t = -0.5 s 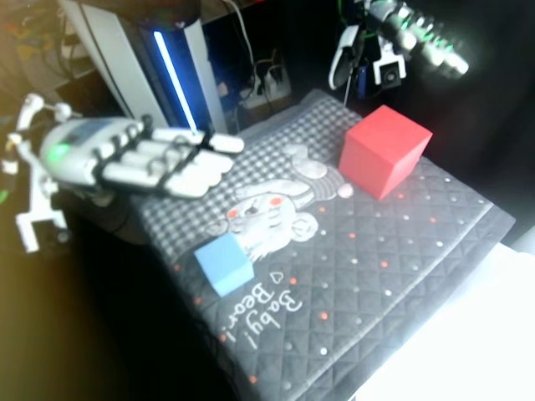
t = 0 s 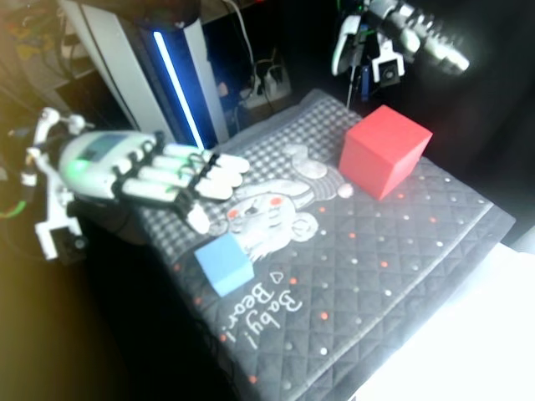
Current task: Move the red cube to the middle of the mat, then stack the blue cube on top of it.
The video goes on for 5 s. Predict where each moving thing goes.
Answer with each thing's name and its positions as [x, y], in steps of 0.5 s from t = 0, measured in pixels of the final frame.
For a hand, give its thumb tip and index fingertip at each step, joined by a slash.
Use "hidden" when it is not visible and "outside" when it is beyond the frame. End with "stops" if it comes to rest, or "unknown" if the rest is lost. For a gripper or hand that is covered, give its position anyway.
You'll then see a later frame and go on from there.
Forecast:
red cube: [385, 151] [377, 148] [369, 146] [357, 152] [343, 164] [328, 176] [322, 181] stops
blue cube: [224, 264] [224, 264] [224, 264] [224, 264] [224, 264] [224, 264] [224, 264] [233, 246] [247, 217] [266, 159] [291, 146]
left robot hand: [174, 175]/[248, 165] [172, 180]/[246, 171] [170, 185]/[243, 177] [171, 195]/[243, 190] [173, 209]/[244, 208] [176, 222]/[245, 226] [194, 242]/[260, 254] [211, 238]/[271, 243] [221, 214]/[273, 203] [238, 155]/[292, 137] [264, 144]/[317, 125]
right robot hand: [335, 74]/[438, 58] [338, 91]/[421, 100] [340, 108]/[404, 141] [338, 113]/[404, 149] [333, 110]/[415, 136] [327, 107]/[427, 123] [330, 99]/[440, 98] [336, 96]/[448, 86] [343, 99]/[451, 88] [344, 101]/[452, 90] [349, 104]/[455, 95]

